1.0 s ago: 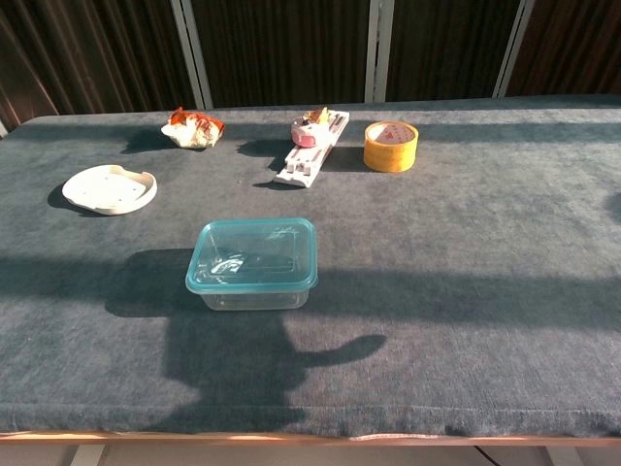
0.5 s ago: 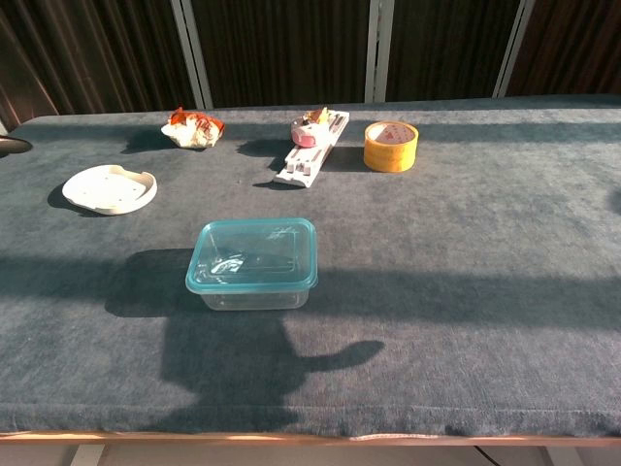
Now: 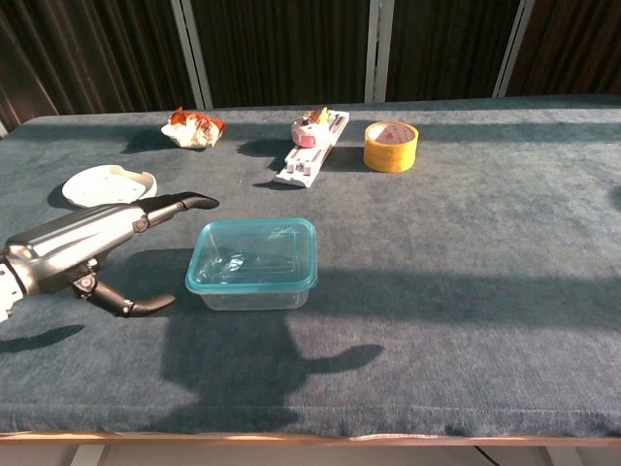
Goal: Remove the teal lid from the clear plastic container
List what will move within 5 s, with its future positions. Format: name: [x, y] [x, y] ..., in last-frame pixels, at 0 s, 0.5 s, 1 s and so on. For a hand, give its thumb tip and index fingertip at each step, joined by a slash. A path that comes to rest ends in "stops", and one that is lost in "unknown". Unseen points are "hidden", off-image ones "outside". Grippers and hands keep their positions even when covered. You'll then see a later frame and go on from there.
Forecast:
teal plastic lid: [254, 254] [254, 254] [259, 254] [277, 258] [290, 256] [297, 267] [300, 271] [302, 275] stops
clear plastic container: [255, 267] [255, 267] [260, 267] [278, 272] [290, 270] [297, 281] [300, 284] [302, 288] stops
left robot hand: [175, 298]/[219, 204] [219, 298]/[263, 211] [237, 301]/[278, 217] [256, 305]/[288, 221] [269, 298]/[296, 231] [276, 312]/[304, 244] [278, 318]/[308, 249] [280, 323]/[310, 252] stops
right robot hand: outside outside outside [619, 238]/[619, 189] [499, 276]/[472, 251] [422, 285]/[398, 263] [394, 307]/[365, 282] [372, 314]/[343, 289] [363, 323]/[334, 300] [360, 319]/[334, 295] [362, 315]/[338, 291]

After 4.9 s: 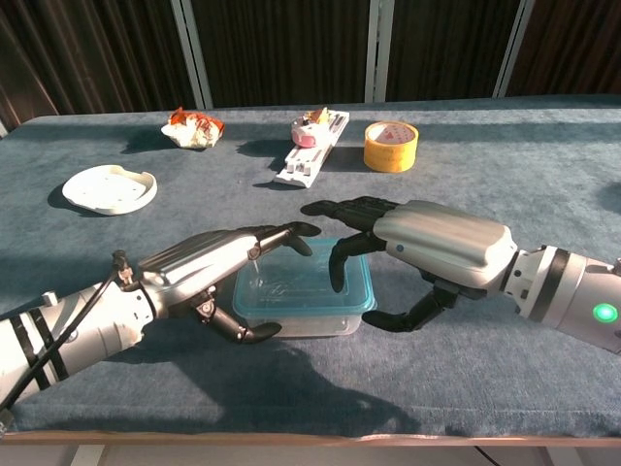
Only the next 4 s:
teal plastic lid: [304, 276] [305, 276] [303, 276] [305, 277] [309, 267] [315, 227] [434, 170] [445, 220] [451, 250]
clear plastic container: [304, 290] [305, 290] [306, 292] [311, 297] [318, 303] [322, 289] [310, 307] stops
left robot hand: [281, 326]/[311, 255] [281, 328]/[311, 256] [281, 332]/[312, 258] [283, 336]/[316, 260] [288, 338]/[325, 260] [285, 290]/[324, 184] [170, 251]/[205, 149] [67, 258]/[103, 157] [5, 261]/[42, 161]
right robot hand: [362, 317]/[338, 292] [363, 309]/[342, 284] [357, 287]/[337, 264] [349, 279]/[340, 260] [335, 269]/[351, 256] [342, 237]/[361, 226] [453, 180]/[472, 170] [525, 250]/[478, 183] [569, 292]/[481, 191]

